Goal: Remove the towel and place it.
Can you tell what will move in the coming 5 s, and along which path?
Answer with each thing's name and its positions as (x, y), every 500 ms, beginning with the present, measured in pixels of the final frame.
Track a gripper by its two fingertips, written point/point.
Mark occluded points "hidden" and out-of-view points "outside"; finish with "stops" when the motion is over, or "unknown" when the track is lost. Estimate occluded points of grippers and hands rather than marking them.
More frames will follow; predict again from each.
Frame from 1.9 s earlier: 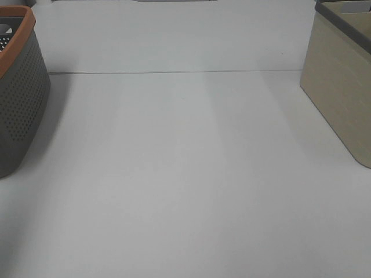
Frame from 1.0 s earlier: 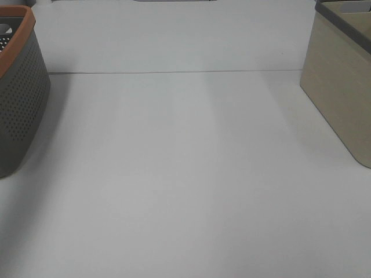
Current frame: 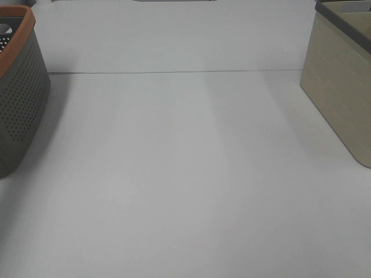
dark grey towel: hidden hidden hidden hidden hidden (7, 12) (30, 11) (73, 10) (124, 27) (144, 49) (151, 69)

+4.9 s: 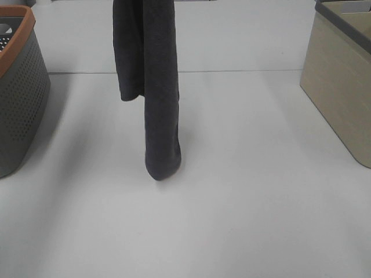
dark grey towel: (151, 69) (156, 65) (176, 43) (184, 49) (187, 46) (188, 52) (185, 56) (175, 60) (193, 62) (200, 53) (181, 56)
right gripper: outside (274, 62)/(302, 39) (237, 49)/(261, 31) (201, 72)/(221, 54) (177, 79)/(195, 63) (180, 78)/(190, 67) (190, 81)/(195, 73) (210, 88)/(214, 83) (255, 55)/(258, 50) outside (250, 28)/(253, 23)

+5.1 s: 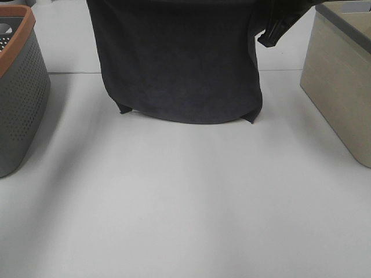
dark grey towel: (179, 57) (179, 32) (185, 52) (188, 93) (191, 108) (194, 121) (194, 126) stops
left gripper: outside outside (119, 8)/(118, 14) (126, 73)/(124, 80) (129, 112)/(126, 119) (130, 129)/(127, 136) (122, 90)/(128, 108) outside outside outside outside
right gripper: (250, 28)/(253, 23) outside (255, 36)/(257, 31) (257, 111)/(259, 107) (261, 135)/(263, 131) (264, 151)/(266, 147) (265, 118)/(278, 107) outside outside outside outside

